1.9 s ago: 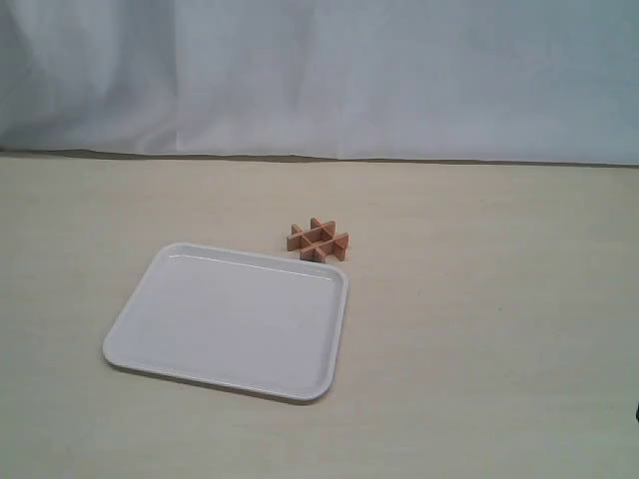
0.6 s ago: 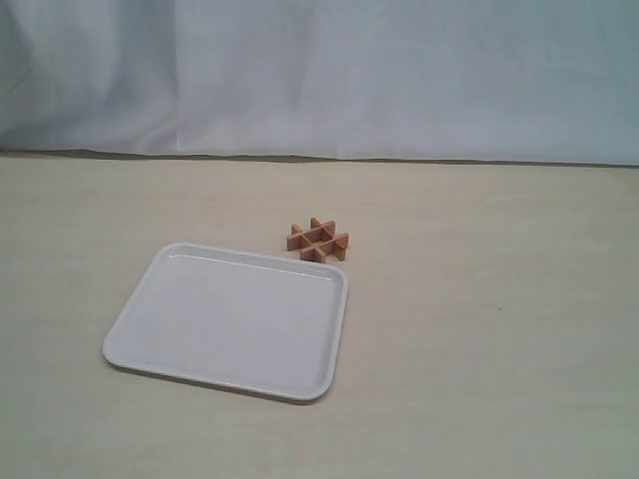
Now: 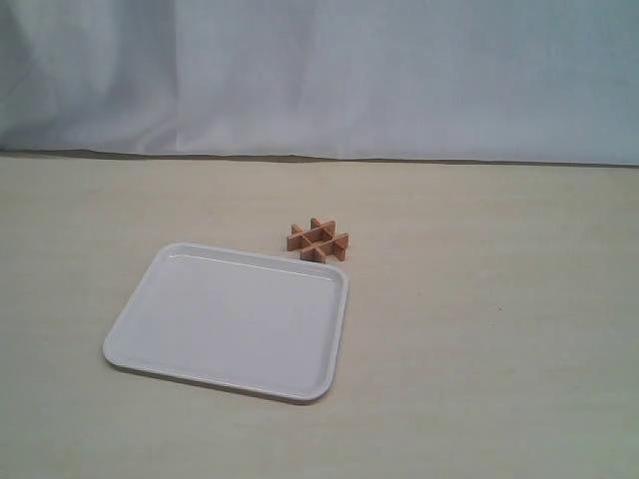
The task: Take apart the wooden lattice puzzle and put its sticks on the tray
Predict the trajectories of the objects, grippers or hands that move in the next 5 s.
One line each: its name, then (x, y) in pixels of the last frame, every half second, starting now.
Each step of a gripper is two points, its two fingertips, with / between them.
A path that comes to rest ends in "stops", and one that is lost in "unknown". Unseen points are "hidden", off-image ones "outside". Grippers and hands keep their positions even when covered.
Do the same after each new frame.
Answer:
notched wooden stick: (324, 247) (324, 247) (324, 247) (324, 247) (324, 247) (323, 246) (318, 245) (318, 245) (310, 246) (310, 241) (303, 196)
notched wooden stick: (309, 244) (309, 244) (309, 244) (309, 244) (308, 244) (308, 243) (304, 242) (304, 242) (299, 237) stops
robot's right gripper: outside (494, 135)/(498, 133) (386, 255)/(386, 252) (359, 240)/(358, 236) (354, 245)/(351, 230) (355, 243)/(351, 228) (347, 248)/(340, 221) (347, 250)/(340, 224) (343, 246)/(342, 242) (343, 243)/(342, 239) (334, 205)/(334, 200)

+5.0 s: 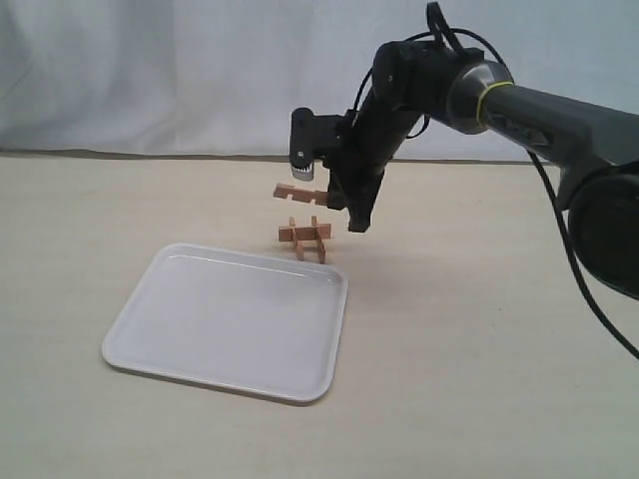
notched wooden stick: (303, 196) (221, 228) (184, 270) (178, 292) stops
robot's right gripper: (334, 205)/(334, 200) (248, 229)/(249, 224) (213, 293)/(212, 288) (211, 284)/(209, 266) (196, 279)/(197, 236) (296, 200)/(319, 174) (370, 200)/(386, 173) (359, 224)/(365, 194) (335, 236)/(336, 205) (329, 246)/(328, 218) (332, 247)/(331, 231)

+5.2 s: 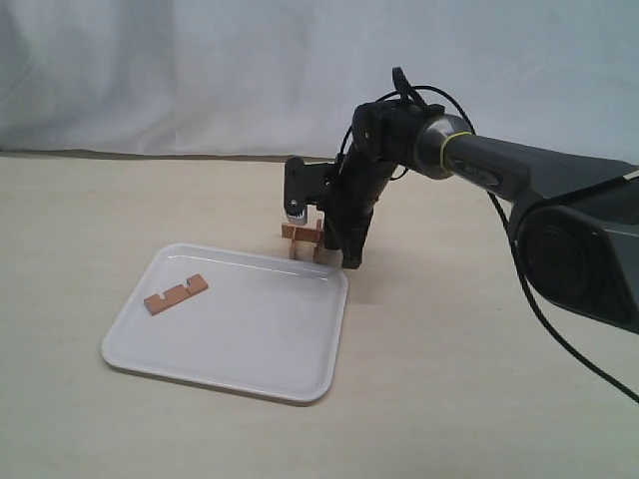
notched wooden stick: (307, 235) (305, 237) (308, 237) (306, 217) (262, 237) (206, 315) (189, 333) stops
notched wooden stick: (318, 242) (317, 248) (321, 251) (326, 254) stops
notched wooden stick: (294, 238) (295, 246) (299, 248) (306, 250) stops
white tray: (229, 320) (224, 333) stops
robot's right gripper: (333, 248)/(332, 231) (331, 240)/(331, 236) (343, 245)/(343, 241) (344, 242)/(344, 237) (294, 223)/(294, 218) (214, 333)/(213, 327) (211, 331)/(210, 296) (212, 267)/(224, 234) (322, 220)/(351, 208) (328, 239)/(356, 228) (318, 243)/(347, 234)

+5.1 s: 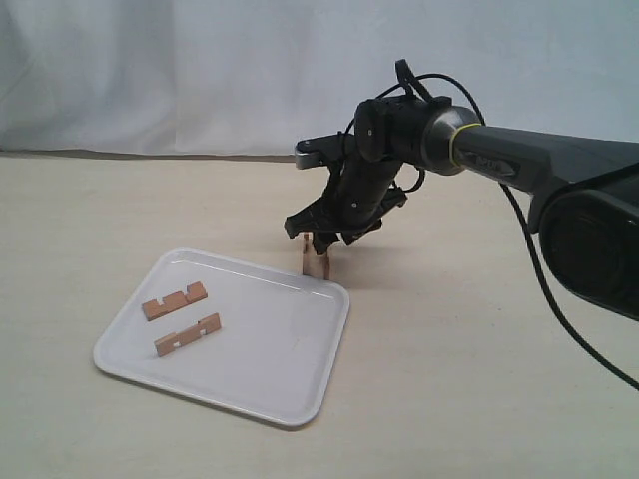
notched wooden stick: (188, 334) (188, 334) (188, 334) (188, 334) (188, 334) (187, 331) (185, 320) stops
notched wooden stick: (326, 254) (338, 235) (309, 220) (262, 292) (221, 361) (209, 339) (203, 333) (205, 335) stops
robot's right gripper: (318, 248)/(347, 240) (332, 247)/(336, 246) (311, 203)/(315, 202) (212, 314)/(213, 310) (219, 366)/(219, 361) (203, 344)/(203, 339) (192, 326)/(192, 321) (201, 345)/(204, 316) (256, 220)/(288, 195) (287, 247)/(321, 233) (304, 250)/(307, 248)

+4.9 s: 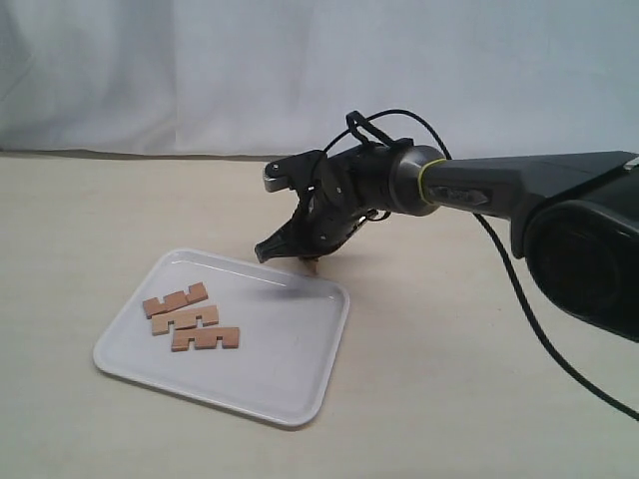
notched wooden stick: (308, 253) (287, 274) (266, 294) (245, 314) stops
robot's right gripper: (301, 252)/(309, 249) (288, 193)/(291, 191) (237, 292)/(240, 290) (225, 313)/(247, 302) (239, 270)/(268, 250) (456, 260)/(460, 259) outside outside outside outside outside

